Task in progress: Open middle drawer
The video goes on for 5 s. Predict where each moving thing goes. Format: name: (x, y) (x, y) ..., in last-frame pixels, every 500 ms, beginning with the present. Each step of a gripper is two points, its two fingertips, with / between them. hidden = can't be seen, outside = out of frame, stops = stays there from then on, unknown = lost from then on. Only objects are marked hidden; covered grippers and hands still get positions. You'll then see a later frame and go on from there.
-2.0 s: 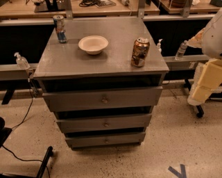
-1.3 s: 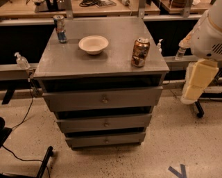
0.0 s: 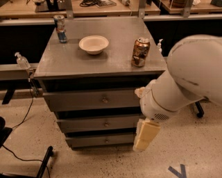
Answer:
robot gripper: (135, 91)/(138, 149) (140, 109)/(142, 158) (140, 113)/(140, 158) (138, 111)/(136, 153) (132, 108)/(130, 144) (128, 105)/(125, 139) (127, 106)/(124, 140) (124, 108)/(123, 142) (122, 111)/(125, 146) (124, 111)/(128, 144) (126, 110)/(131, 143)

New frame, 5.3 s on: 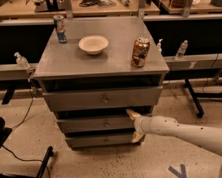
robot gripper: (127, 110)/(133, 142) (129, 109)/(135, 139) (130, 108)/(136, 136) (130, 110)/(134, 132) (130, 111)/(132, 129) (130, 111)/(132, 130) (130, 111)/(133, 131) (130, 111)/(133, 131) (130, 111)/(133, 131) (130, 109)/(135, 136) (129, 108)/(135, 138)

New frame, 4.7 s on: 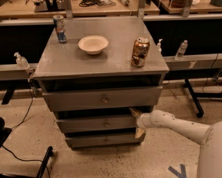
robot gripper: (130, 108)/(136, 138) (129, 108)/(135, 138) (127, 110)/(132, 134) (125, 113)/(128, 128) (125, 114)/(127, 126) (125, 115)/(127, 128) (124, 114)/(129, 134) (125, 117)/(130, 138) (126, 118)/(131, 139) (126, 118)/(131, 138) (124, 116)/(129, 134)

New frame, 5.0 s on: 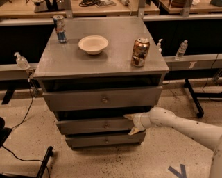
gray drawer with round knob: (104, 123) (104, 123) (104, 123) (104, 124) (104, 126) stops
robot gripper: (124, 116)/(129, 134) (122, 114)/(128, 132) (121, 115)/(126, 131) (120, 117)/(125, 134) (121, 122)/(125, 137) (122, 125)/(125, 140) (123, 125)/(126, 141) (123, 120)/(127, 138) (122, 114)/(128, 139) (121, 118)/(126, 138) (120, 122)/(124, 137)

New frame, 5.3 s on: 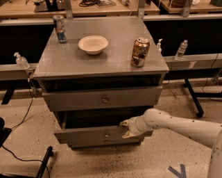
robot gripper: (120, 124)/(122, 137) (122, 129)/(125, 141) (124, 130)/(126, 142) (125, 128)/(127, 143) (123, 117)/(129, 145) (121, 118)/(127, 142) (120, 121)/(125, 138) (121, 125)/(122, 134) (121, 127)/(122, 133) (122, 130)/(123, 136) (123, 132)/(124, 139)

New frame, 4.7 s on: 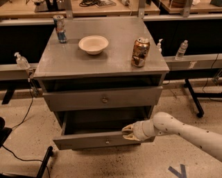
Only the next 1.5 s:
robot gripper: (122, 130)/(123, 137) (124, 133)/(125, 140) (125, 116)/(133, 144) (132, 106)/(137, 140)

